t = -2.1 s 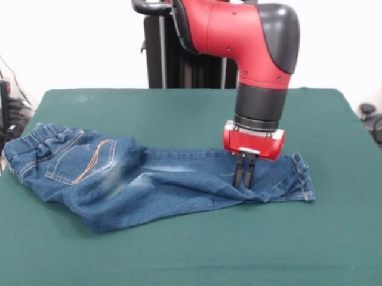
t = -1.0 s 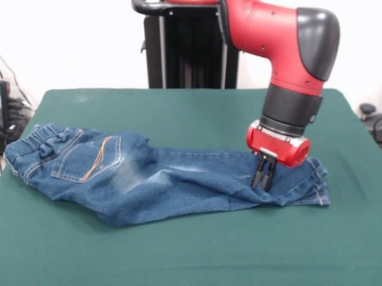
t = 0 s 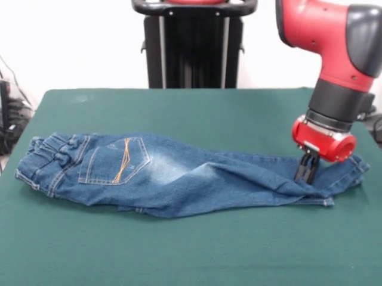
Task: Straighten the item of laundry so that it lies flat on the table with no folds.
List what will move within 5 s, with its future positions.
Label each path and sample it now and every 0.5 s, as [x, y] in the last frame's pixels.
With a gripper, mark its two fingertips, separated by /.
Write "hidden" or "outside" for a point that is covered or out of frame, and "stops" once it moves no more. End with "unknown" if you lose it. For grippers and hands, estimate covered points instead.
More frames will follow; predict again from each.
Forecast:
gripper: [302, 187]/[302, 187] [301, 188]/[301, 188] [286, 190]/[267, 180] [287, 188]/[267, 179] [278, 184]/[259, 176] [271, 177]/[251, 169] [255, 172]/[236, 164] [249, 168]/[231, 160] [218, 149]/[200, 142] [173, 137]/[157, 131] [175, 139]/[160, 133]

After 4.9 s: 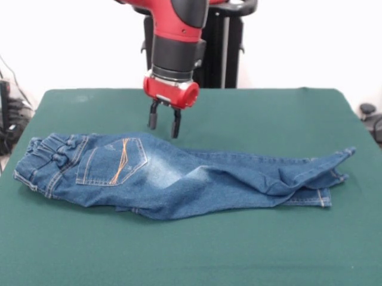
blue denim jeans: [170, 176] [170, 176] [170, 176] [170, 176] [170, 176] [168, 176] [167, 176] [164, 177] [147, 186] [135, 195] [135, 195]
gripper: [171, 138]/[155, 131] [179, 144]/[163, 137] [177, 144]/[161, 139] [177, 143]/[160, 139] [156, 145]/[139, 141] [139, 145]/[121, 139] [138, 146]/[121, 140] [132, 149]/[114, 143] [105, 167]/[86, 161] [80, 183]/[60, 179] [80, 184]/[58, 180]

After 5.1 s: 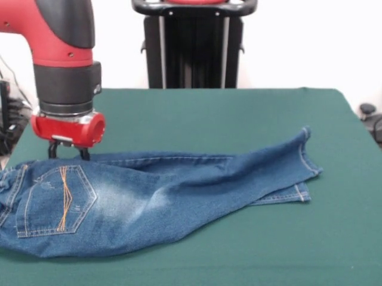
gripper: [82, 183]/[60, 179] [122, 162]/[98, 157] [143, 139]/[120, 134] [101, 142]/[78, 135] [29, 147]/[6, 137] [5, 154]/outside [23, 173]/outside [64, 200]/[38, 190] [97, 225]/[71, 216] [109, 239]/[83, 229] [112, 249]/[87, 239]

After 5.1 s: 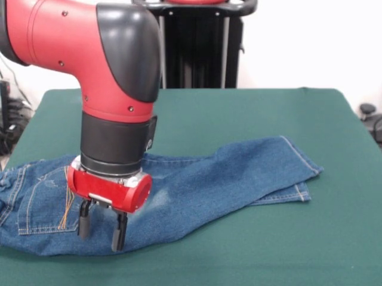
gripper: [112, 251]/[87, 241] [111, 259]/[87, 249] [116, 265]/[92, 255] [101, 267]/[101, 267] [101, 269]/[101, 269] [115, 273]/[90, 262] [120, 268]/[96, 257] [134, 247]/[110, 237] [138, 244]/[114, 233] [128, 250]/[106, 239] [125, 254]/[103, 244]

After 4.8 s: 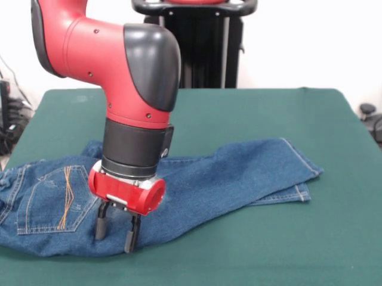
blue denim jeans: [137, 192] [137, 194] [137, 194] [137, 194] [139, 185] [138, 181] [132, 173] [128, 166] [131, 165] [141, 164] [155, 160]
gripper: [125, 253]/[103, 243] [126, 258]/[104, 247] [115, 256]/[115, 256] [115, 253]/[115, 253] [131, 200]/[131, 200] [138, 157]/[138, 157] [94, 131]/[94, 131] [72, 117]/[72, 117] [92, 119]/[92, 119] [125, 112]/[125, 112] [142, 94]/[142, 94]

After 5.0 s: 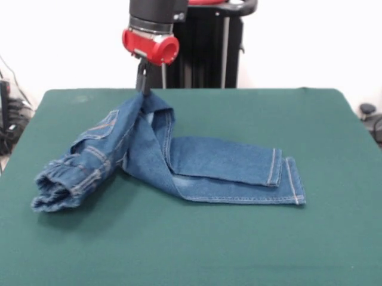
blue denim jeans: [155, 160] [163, 154] [169, 151] [170, 154] [170, 159] [170, 159] [170, 158] [171, 155] stops
gripper: [142, 94]/[142, 94] [152, 81]/[152, 81] [165, 71]/[165, 71] [132, 93]/[132, 93] [118, 127]/[107, 119] [119, 128]/[107, 120] [115, 122]/[104, 115] [100, 109]/[88, 101] [72, 106]/[60, 98] [64, 118]/[51, 110] [83, 145]/[67, 137]

